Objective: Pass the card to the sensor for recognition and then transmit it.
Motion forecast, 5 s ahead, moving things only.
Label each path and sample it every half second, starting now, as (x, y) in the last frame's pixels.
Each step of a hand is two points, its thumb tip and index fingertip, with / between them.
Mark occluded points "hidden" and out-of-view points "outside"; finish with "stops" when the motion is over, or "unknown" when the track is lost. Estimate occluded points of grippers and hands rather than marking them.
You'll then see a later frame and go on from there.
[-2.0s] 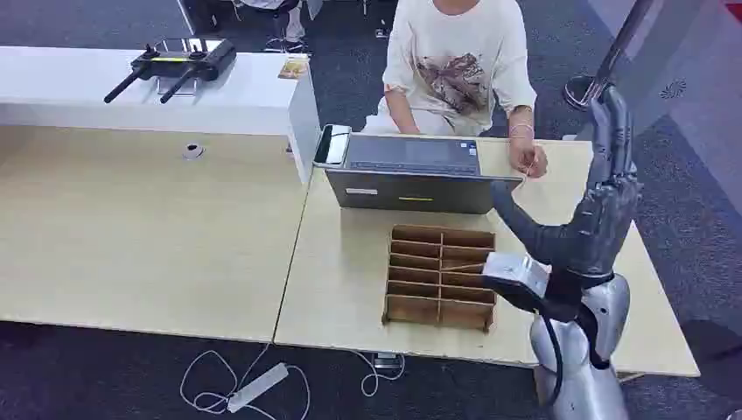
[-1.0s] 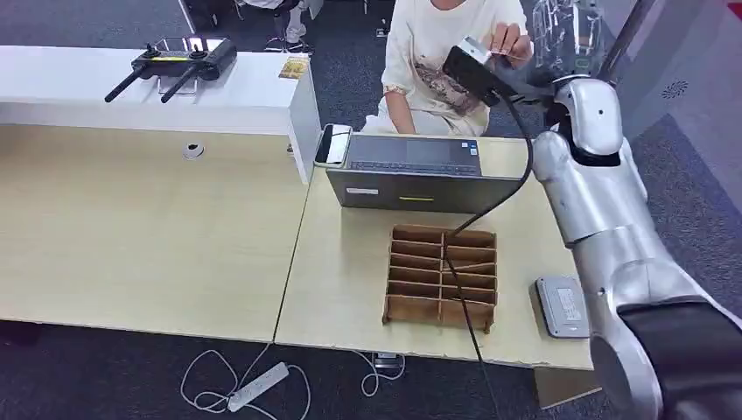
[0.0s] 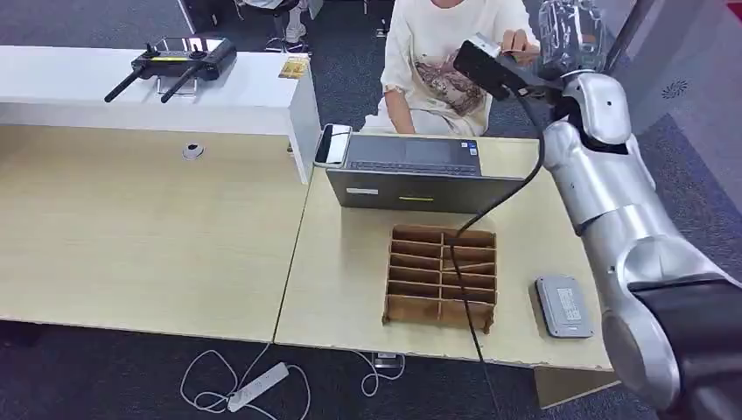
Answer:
yellow printed card: (524, 52) (521, 32) (520, 42) (515, 55) (510, 68) (559, 111) (608, 154) (647, 191) (650, 205) (652, 219) (653, 229)
robot hand: (522, 65)/(544, 12) (529, 29)/(536, 12) (527, 34)/(536, 15) (529, 43)/(537, 27) (532, 53)/(538, 41) (582, 99)/(589, 87) (632, 144)/(640, 134) (672, 183)/(681, 175) (673, 197)/(682, 190) (674, 212)/(683, 205) (674, 223)/(683, 216)
human hand on the right: (502, 49)/(507, 48) (503, 44)/(510, 42) (507, 94)/(515, 98) (502, 127)/(506, 131) (494, 155)/(493, 158) (492, 157)/(489, 162) (491, 159)/(486, 165) stops

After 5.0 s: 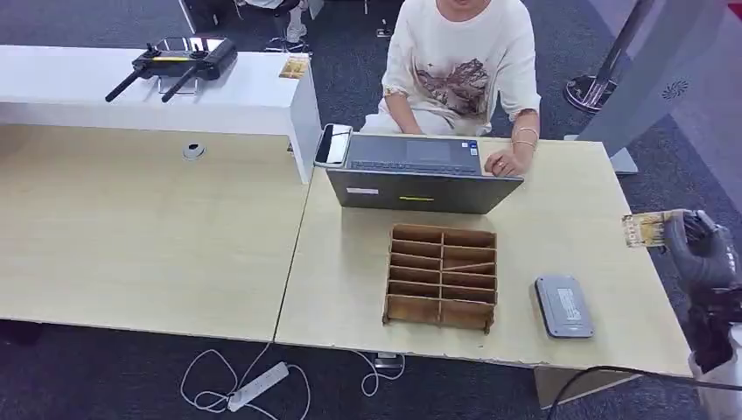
yellow printed card: (653, 229) (651, 233) (648, 248) (629, 260) (612, 267) (607, 274) (601, 277) (591, 278) (576, 287) (570, 294) (567, 298)
robot hand: (674, 223)/(683, 216) (671, 227)/(681, 221) (667, 242)/(677, 236) (647, 253)/(658, 246) (630, 259)/(641, 252) (625, 265)/(633, 258) (618, 267)/(627, 260) (606, 270)/(615, 262) (592, 277)/(601, 268) (586, 282)/(594, 274) (581, 288)/(589, 279)

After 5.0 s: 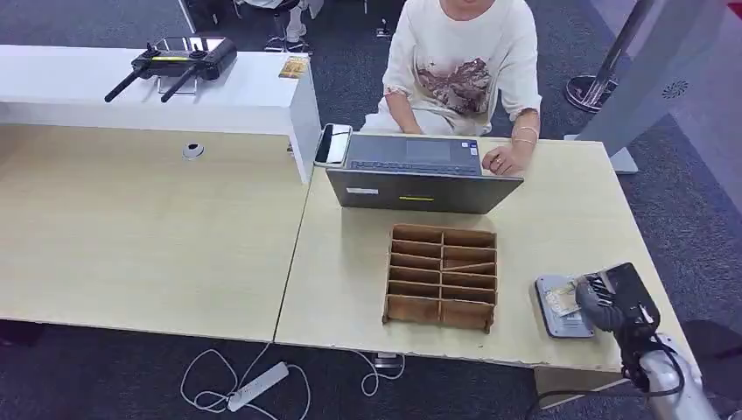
yellow printed card: (567, 298) (565, 296) (563, 294) (561, 292) (582, 269) (601, 213) (606, 123) (580, 70) (539, 47) (512, 72) (508, 81)
robot hand: (581, 288)/(589, 280) (579, 286)/(587, 278) (577, 284)/(584, 276) (575, 282)/(582, 274) (598, 258)/(608, 251) (621, 200)/(633, 192) (630, 110)/(643, 95) (597, 61)/(606, 38) (536, 51)/(539, 20) (506, 72)/(507, 49) (504, 81)/(508, 60)
human hand on the right: (489, 160)/(483, 166) (489, 160)/(483, 166) (489, 160)/(483, 166) (489, 160)/(483, 166) (489, 160)/(483, 166) (489, 160)/(483, 166) (489, 160)/(484, 166) (489, 160)/(485, 166) (489, 160)/(485, 166) (490, 152)/(487, 157) (493, 116)/(501, 113)

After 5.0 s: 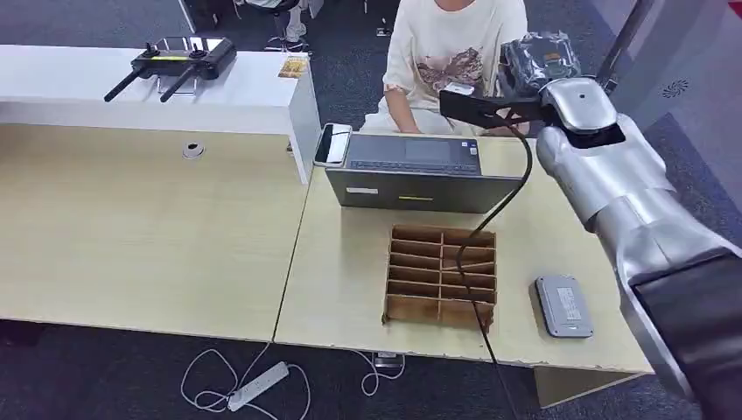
yellow printed card: (508, 81) (506, 81) (505, 92) (515, 125) (522, 155) (521, 159) stops
robot hand: (504, 81)/(508, 60) (501, 85)/(503, 64) (513, 64)/(543, 18) (524, 47)/(582, 0) (562, 119)/(618, 64) (542, 241)/(600, 172) (523, 362)/(582, 280) (468, 364)/(515, 284) (473, 340)/(529, 268) (475, 334)/(512, 269) (479, 326)/(490, 260)
human hand on the right: (493, 116)/(501, 113) (495, 91)/(504, 95) (488, 101)/(501, 105) (492, 133)/(508, 131) (498, 155)/(515, 157) (500, 159)/(514, 164) (502, 162)/(514, 172) stops

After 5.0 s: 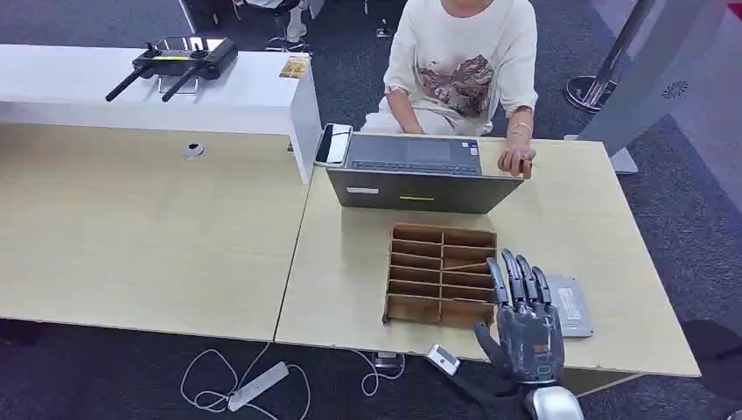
robot hand: (479, 326)/(490, 260) (479, 327)/(489, 259) (477, 321)/(489, 255) (475, 309)/(485, 259) (477, 300)/(482, 282) (472, 304)/(475, 289) (468, 313)/(472, 286) (466, 317)/(470, 286) (468, 318)/(471, 288) (470, 318)/(470, 291) (471, 314)/(470, 295)

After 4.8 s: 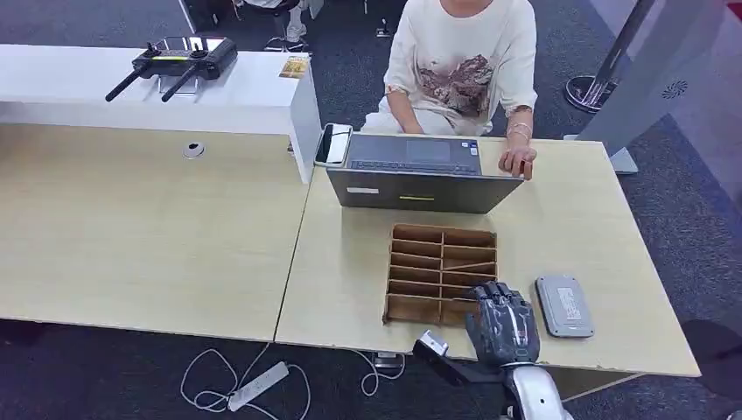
yellow printed card: (470, 302) (471, 306) (475, 304) (473, 302) (466, 295) (461, 274) (463, 203) (458, 130) (455, 67) (464, 66) (473, 80)
robot hand: (470, 316)/(468, 294) (472, 311)/(473, 297) (474, 309)/(476, 298) (472, 307)/(475, 295) (464, 301)/(465, 289) (458, 281)/(458, 269) (464, 212)/(464, 198) (460, 138)/(459, 123) (457, 73)/(454, 55) (467, 72)/(464, 51) (476, 85)/(475, 64)
human hand on the left: outside outside outside outside outside (432, 113)/(437, 122) (422, 120)/(421, 135) stops
human hand on the right: (503, 164)/(516, 175) (502, 164)/(515, 175) (502, 164)/(515, 175) (501, 164)/(515, 174) (499, 164)/(515, 175) (497, 165)/(515, 175) (495, 159)/(510, 167) (486, 123)/(497, 131) (474, 97)/(482, 100) (457, 101)/(467, 97) (459, 108)/(467, 104)

